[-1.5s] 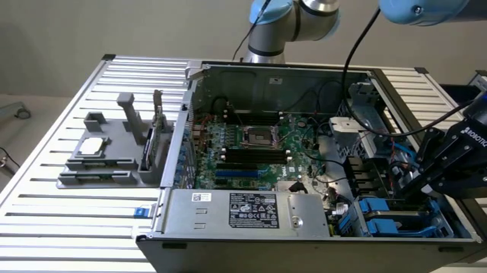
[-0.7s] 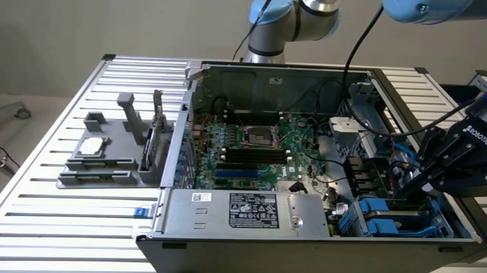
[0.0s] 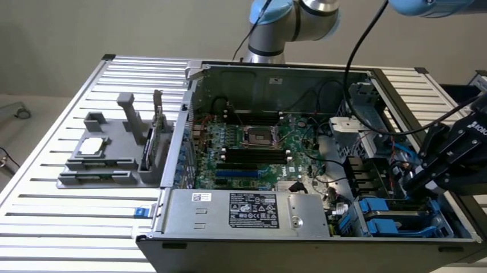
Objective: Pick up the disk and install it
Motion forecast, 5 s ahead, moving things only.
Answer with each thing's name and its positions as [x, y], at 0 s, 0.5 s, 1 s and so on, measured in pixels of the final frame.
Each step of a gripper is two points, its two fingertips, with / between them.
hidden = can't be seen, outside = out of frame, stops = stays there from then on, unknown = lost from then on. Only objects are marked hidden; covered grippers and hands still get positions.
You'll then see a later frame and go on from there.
gripper: [413, 190]/[411, 187] [417, 195]/[408, 182] [419, 198]/[408, 182] [411, 204]/[400, 187] [407, 201]/[396, 183] [409, 191]/[398, 174] [409, 182]/[398, 165] [406, 174]/[396, 159] [402, 168]/[399, 163] stops

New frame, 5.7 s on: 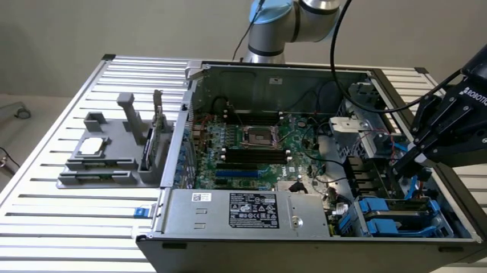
gripper: [402, 166]/[401, 166] [403, 165]/[402, 164] [411, 161]/[411, 160] [414, 162]/[414, 162] [415, 163]/[415, 163] [418, 167]/[418, 167] [420, 170]/[420, 169] [418, 170]/[418, 170] [414, 166]/[414, 166] [409, 158]/[409, 158] [411, 158]/[411, 158]

